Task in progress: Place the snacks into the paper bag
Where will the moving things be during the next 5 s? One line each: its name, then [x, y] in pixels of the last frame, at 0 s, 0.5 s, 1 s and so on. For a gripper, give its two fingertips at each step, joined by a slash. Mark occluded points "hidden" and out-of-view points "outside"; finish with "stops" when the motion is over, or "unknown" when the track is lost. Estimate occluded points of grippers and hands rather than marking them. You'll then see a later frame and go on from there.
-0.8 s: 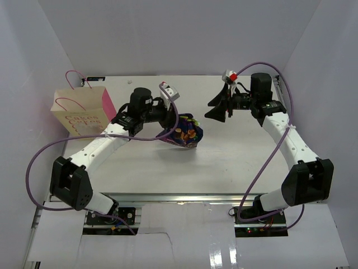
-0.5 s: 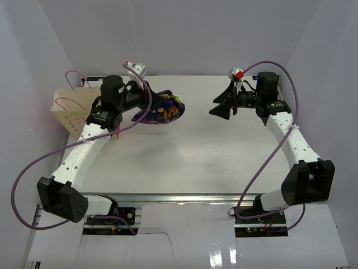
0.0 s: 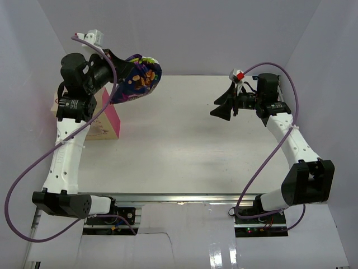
purple snack bag: [137, 79] [119, 68] [105, 65] [89, 67] [90, 59] [99, 59] [91, 59] [87, 61] [81, 67] [79, 69] [80, 71]
robot's left gripper: [134, 63]/[134, 63] [110, 48]/[110, 48] [94, 42]/[95, 42] [79, 44]/[79, 43] [72, 35]/[72, 35] [89, 35]/[89, 35] [82, 36]/[82, 36] [77, 37]/[77, 37] [72, 43]/[72, 43] [69, 45]/[70, 45] [70, 48]/[70, 48]
robot's right gripper: [210, 112]/[213, 103] [211, 112]/[215, 103] [212, 112]/[216, 103] [212, 111]/[216, 103] [213, 112]/[217, 104] [217, 112]/[221, 104] [218, 110]/[222, 103] [218, 107]/[222, 100] stops

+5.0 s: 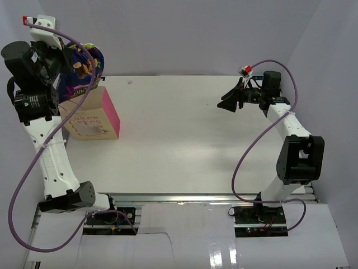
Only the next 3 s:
purple snack bag: [80, 71] [81, 72] [82, 72] [85, 75] [87, 84] [92, 107] [89, 116]
robot's left gripper: [70, 48]/[70, 48] [71, 49]/[71, 49] [74, 49]/[74, 49] [79, 55]/[79, 55] [82, 60]/[82, 60] [67, 55]/[85, 59] [72, 46]/[95, 51]
robot's right gripper: [217, 105]/[221, 98] [219, 103]/[223, 97] [221, 102]/[225, 96] [221, 104]/[225, 98] [221, 106]/[225, 100] [221, 107]/[224, 101] [222, 110]/[226, 103]

